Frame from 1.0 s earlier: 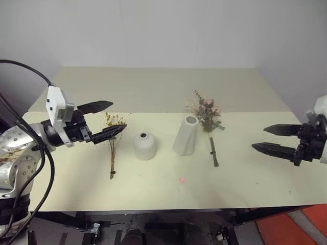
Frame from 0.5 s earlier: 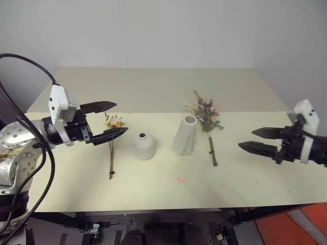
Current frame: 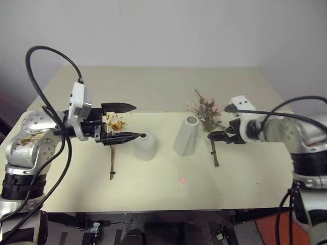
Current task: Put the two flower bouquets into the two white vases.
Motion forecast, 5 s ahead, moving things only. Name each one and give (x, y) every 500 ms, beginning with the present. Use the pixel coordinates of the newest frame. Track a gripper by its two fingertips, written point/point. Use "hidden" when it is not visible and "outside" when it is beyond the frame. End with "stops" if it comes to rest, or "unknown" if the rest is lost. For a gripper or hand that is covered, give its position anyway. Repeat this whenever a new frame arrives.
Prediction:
pink rose bouquet: (207, 120) (203, 119) (219, 82) (235, 44) (224, 23) (202, 28) (198, 26) (195, 36) (191, 51) (188, 61) (187, 72)
left gripper: (136, 108)/(142, 134) (138, 114)/(143, 140) (139, 113)/(143, 138) (139, 112)/(143, 137) (139, 112)/(143, 137) (139, 111)/(143, 136) (138, 112)/(143, 138) (138, 112)/(142, 137) (133, 114)/(138, 138) (127, 124)/(134, 144) (118, 143)/(124, 152)
right gripper: (217, 133)/(207, 136) (209, 137)/(204, 140) (215, 103)/(211, 105) (221, 68)/(218, 70) (208, 50)/(205, 51) (191, 66)/(188, 68) (188, 64)/(185, 66) (186, 76)/(183, 78) (185, 91)/(182, 93) (186, 100)/(182, 103) (208, 110)/(201, 126)

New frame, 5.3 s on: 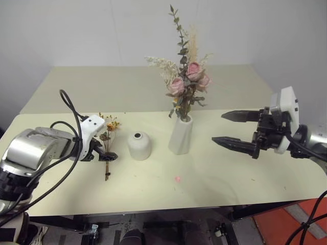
pink rose bouquet: (186, 79) (190, 81) (193, 82) (195, 82) (195, 82) (193, 82) (193, 82) (193, 82) (193, 82) (192, 82) (196, 83)
yellow dried flower bouquet: (109, 142) (115, 140) (113, 131) (119, 72) (140, 55) (149, 66) (150, 72) (152, 82) (150, 85) (147, 102) (148, 112)
left gripper: (112, 154)/(118, 157) (117, 151)/(120, 153) (111, 139)/(113, 141) (122, 92)/(123, 94) (143, 84)/(145, 87) (151, 96)/(153, 98) (152, 100)/(153, 102) (152, 105)/(153, 107) (151, 107)/(152, 109) (134, 111)/(141, 118) (114, 129)/(122, 149)
right gripper: (221, 116)/(212, 139) (222, 130)/(217, 154) (231, 122)/(227, 145) (238, 124)/(234, 145) (237, 136)/(236, 159) (237, 140)/(237, 165) (237, 141)/(236, 166) (237, 142)/(236, 167) (236, 140)/(234, 165) (236, 139)/(233, 164) (238, 142)/(235, 165)

